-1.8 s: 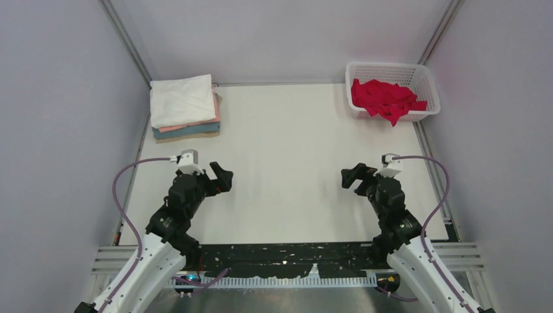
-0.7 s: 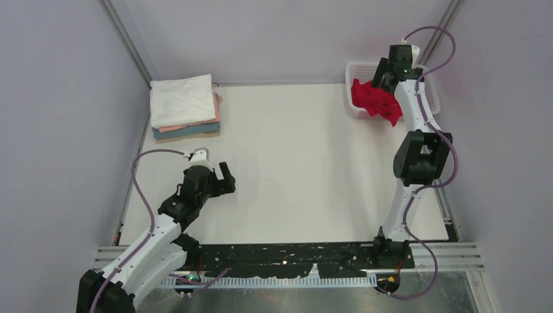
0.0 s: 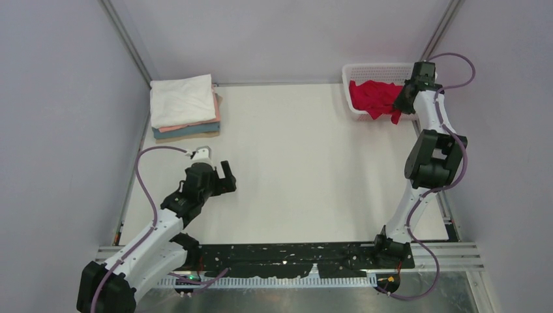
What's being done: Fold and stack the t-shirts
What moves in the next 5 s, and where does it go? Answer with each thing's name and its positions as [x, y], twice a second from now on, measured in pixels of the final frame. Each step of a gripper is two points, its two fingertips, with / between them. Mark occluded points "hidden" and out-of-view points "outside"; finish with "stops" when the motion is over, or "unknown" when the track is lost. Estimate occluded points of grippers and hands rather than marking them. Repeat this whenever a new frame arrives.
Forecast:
red t-shirt: [381, 99] [383, 96] [359, 62] [292, 129] [278, 162] [282, 176] stops
robot's left gripper: [211, 183]/[234, 178] [211, 182]/[234, 178] [206, 173]/[228, 167] [194, 186]/[214, 175] [198, 194]/[220, 182] [205, 178]/[224, 165] [211, 171]/[227, 160] [209, 166]/[224, 157] [220, 174]/[233, 165] [233, 174]/[233, 174] [228, 168]/[228, 168]
robot's right gripper: [394, 107]/[398, 109] [390, 88]/[390, 89] outside [320, 30]/[320, 29] [343, 149]/[354, 151] [350, 144]/[374, 149] [349, 147]/[373, 152] [350, 147]/[374, 151] [348, 146]/[371, 150] [347, 148]/[371, 151] [320, 165]/[343, 160]

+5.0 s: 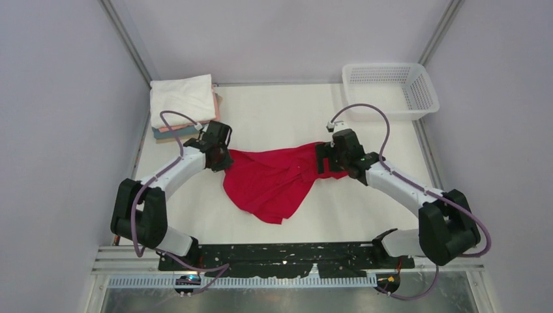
red t-shirt: [282, 176] [281, 176] [287, 159] [293, 141] [284, 182] [295, 186] [298, 183] stops
robot's left gripper: [228, 167]/[228, 167] [226, 164]/[226, 164] [214, 147]/[214, 147] [165, 132]/[165, 132] [140, 148]/[140, 148] [206, 126]/[206, 126] [217, 143]/[238, 133] [214, 183]/[236, 172] [209, 235]/[229, 223] [215, 231]/[224, 225] [218, 226]/[219, 225]
robot's right gripper: [319, 165]/[341, 161] [324, 160]/[330, 159] [341, 138]/[341, 138] [392, 110]/[393, 110] [446, 133]/[447, 132] [370, 112]/[371, 112] [341, 129]/[364, 134] [350, 144]/[372, 153] [357, 154]/[378, 164] stops

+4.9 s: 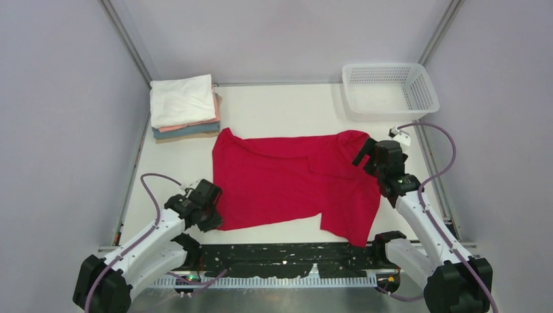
red t-shirt: [298, 182] [298, 181] [298, 181] [298, 181] [298, 181] [293, 168] [286, 151] [283, 134] [283, 161] [281, 191] [282, 195]
robot's left gripper: [217, 227]/[220, 225] [222, 215]/[222, 215] [220, 211]/[220, 211] [219, 211]/[219, 211] [219, 212]/[219, 212] [216, 205]/[216, 205] [212, 170]/[212, 170] [187, 121]/[187, 121] [128, 109]/[128, 109] [108, 130]/[108, 130] [194, 110]/[194, 110]
robot's right gripper: [358, 156]/[380, 167] [336, 173]/[361, 175] [345, 209]/[370, 211] [339, 233]/[359, 235] [339, 239]/[353, 241] [347, 221]/[348, 221] [353, 162]/[354, 162] [379, 110]/[380, 110] [417, 104]/[418, 104] [421, 126]/[423, 125] [344, 103]/[345, 103]

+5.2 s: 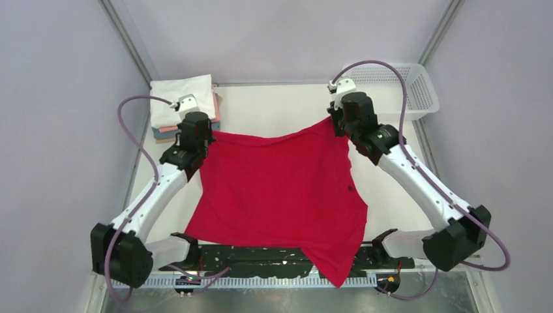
red t-shirt: [283, 194] [284, 182] [286, 176] [286, 176] [285, 177] [285, 177] [287, 176] [292, 182] [294, 186] stops
robot's left gripper: [202, 130]/[202, 130] [212, 120]/[212, 120] [217, 109]/[217, 109] [213, 117]/[231, 108] [218, 130]/[240, 121] [210, 188]/[231, 177] [214, 192]/[234, 180] [219, 209]/[239, 196] [215, 211]/[236, 198] [233, 152]/[254, 141] [236, 150]/[256, 140]
robot's right gripper: [337, 119]/[338, 119] [326, 117]/[327, 116] [329, 108]/[330, 108] [321, 102]/[336, 100] [311, 121]/[332, 121] [319, 175]/[341, 175] [329, 174]/[350, 179] [335, 181]/[356, 187] [338, 183]/[361, 188] [321, 124]/[340, 131] [313, 118]/[331, 125]

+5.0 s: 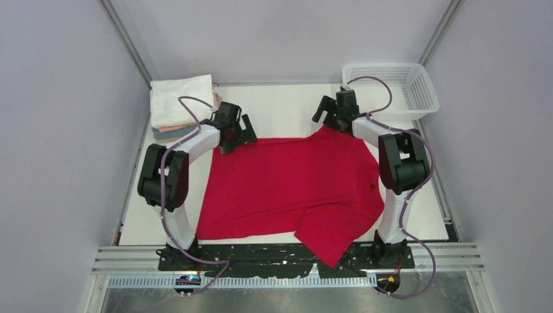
robot's left gripper: [236, 150]/[255, 140] [236, 152]/[255, 142] [236, 153]/[255, 144] [233, 153]/[252, 143] [234, 149]/[253, 137] [236, 142]/[254, 131] [240, 125]/[256, 112] [239, 108]/[254, 94] [234, 142]/[253, 131] [227, 181]/[247, 170] [226, 182]/[245, 171]
robot's right gripper: [313, 118]/[331, 125] [314, 120]/[333, 127] [304, 103]/[321, 111] [301, 109]/[320, 114] [294, 158]/[313, 157] [295, 166]/[313, 165] [294, 166]/[313, 164] [295, 166]/[313, 164] [297, 134]/[318, 135] [305, 134]/[326, 137] [297, 116]/[316, 119]

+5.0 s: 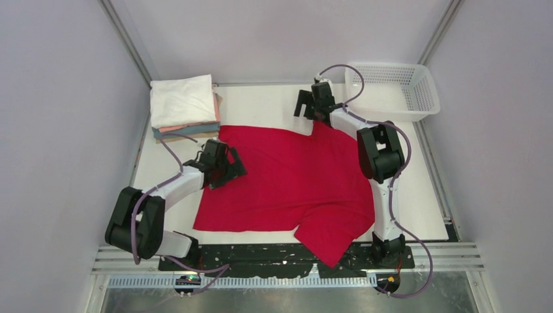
robot's left gripper: [225, 183]/[245, 172] [217, 194]/[238, 184] [223, 164]/[244, 155] [231, 156]/[251, 148] [235, 142]/[255, 133] [236, 139]/[256, 130] [228, 171]/[250, 163] [224, 212]/[245, 203] [217, 205]/[238, 194] [205, 212]/[227, 199] [195, 228]/[210, 217]
robot's right gripper: [294, 112]/[314, 115] [313, 121]/[335, 124] [328, 153]/[350, 153] [333, 144]/[355, 145] [336, 131]/[357, 134] [332, 135]/[353, 134] [311, 158]/[332, 154] [310, 236]/[329, 228] [313, 240]/[333, 233] [317, 235]/[336, 226] [322, 235]/[342, 225]

